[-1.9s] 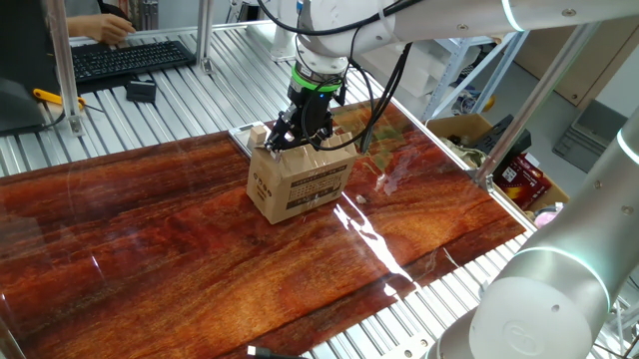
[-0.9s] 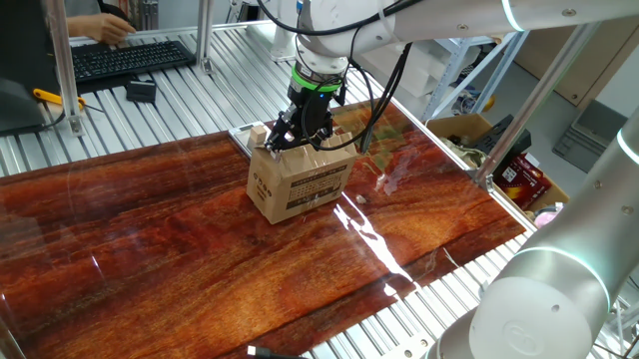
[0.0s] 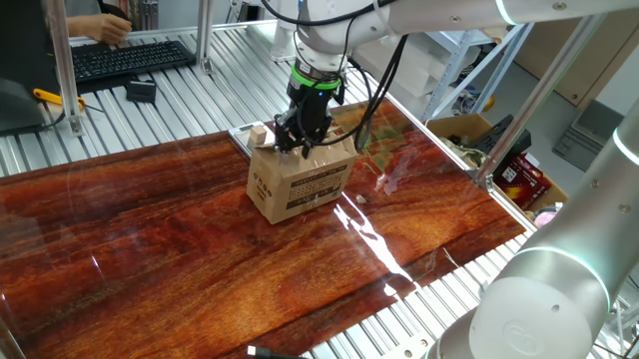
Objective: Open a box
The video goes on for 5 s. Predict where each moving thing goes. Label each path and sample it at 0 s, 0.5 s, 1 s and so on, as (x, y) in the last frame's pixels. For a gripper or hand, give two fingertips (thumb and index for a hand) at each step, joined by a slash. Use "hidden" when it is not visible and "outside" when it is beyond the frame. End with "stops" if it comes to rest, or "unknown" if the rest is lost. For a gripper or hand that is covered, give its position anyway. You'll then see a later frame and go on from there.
gripper: (280, 161)/(306, 155) (291, 161)/(296, 160) (293, 160)/(293, 160) (294, 159)/(294, 159) (296, 158)/(296, 158) (296, 153)/(296, 153) (296, 150)/(296, 150) (295, 147)/(295, 147) stops

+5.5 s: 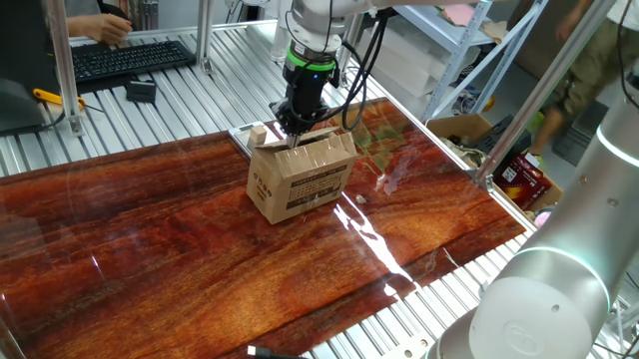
gripper: (290, 145)/(290, 145) (289, 146)/(289, 146) (289, 145)/(289, 145) (287, 143)/(287, 143) (285, 144)/(285, 144) (284, 145)/(284, 145) (282, 149)/(282, 149) (284, 151)/(284, 151) (288, 152)/(288, 152) (294, 156)/(294, 156) (298, 159)/(298, 159)

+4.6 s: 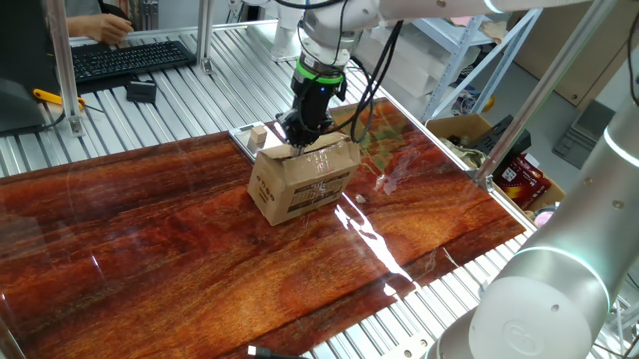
gripper: (294, 156)/(294, 156) (298, 159)/(298, 159) (303, 163)/(303, 163) (307, 169)/(307, 169) (308, 170)/(308, 170) (307, 170)/(307, 170) (302, 165)/(302, 165) (297, 158)/(297, 158) (291, 150)/(291, 150) (283, 142)/(283, 142) (276, 132)/(276, 132)

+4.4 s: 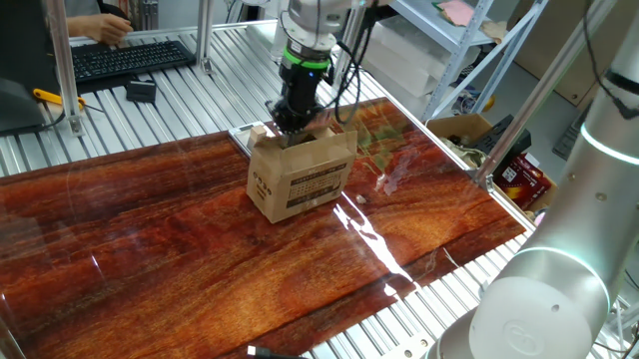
gripper: (284, 142)/(284, 142) (276, 133)/(276, 133) (274, 131)/(274, 131) (274, 129)/(274, 129) (274, 129)/(274, 129) (274, 128)/(274, 128) (274, 128)/(274, 128) (274, 129)/(274, 129) (274, 132)/(274, 132) (283, 134)/(283, 134) (289, 140)/(289, 140)

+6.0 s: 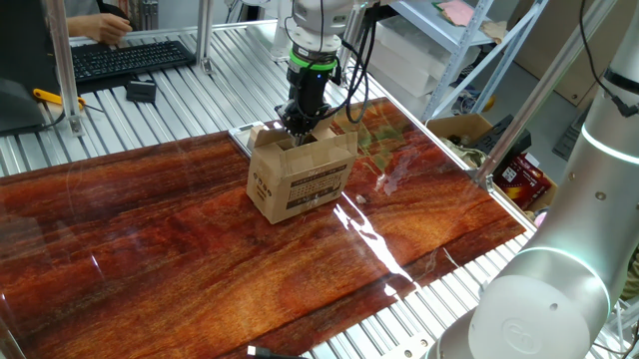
human hand on the right: outside outside outside outside outside outside (525, 134)/(519, 144) (517, 132)/(513, 142) (496, 127)/(487, 138) (492, 126)/(481, 138) (517, 144)/(512, 154)
gripper: (296, 146)/(296, 146) (296, 151)/(296, 151) (293, 158)/(293, 158) (291, 164)/(291, 164) (290, 169)/(290, 169) (288, 169)/(288, 169) (288, 166)/(288, 166) (286, 164)/(286, 164) stops

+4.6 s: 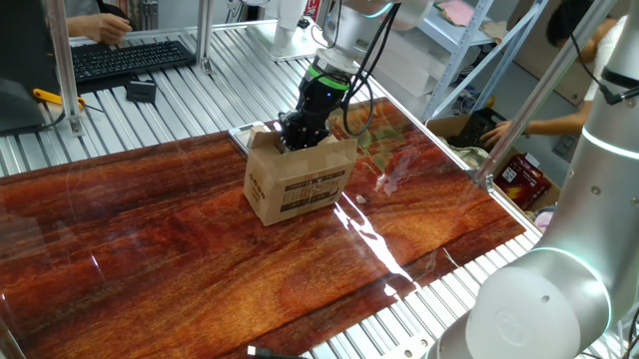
middle human hand: outside (542, 176)/(536, 170) (534, 176)/(529, 169) (529, 172)/(523, 165) (528, 174)/(525, 165) (528, 174)/(525, 166) (529, 174)/(525, 166) (513, 196)/(506, 193) (502, 193)/(494, 188) stops
human hand on the right: (492, 126)/(481, 138) (523, 152)/(518, 162) (545, 184)/(540, 193) (528, 175)/(522, 179) (529, 192)/(523, 203) (527, 205)/(521, 210) (527, 210)/(520, 207) (531, 215)/(524, 215) stops

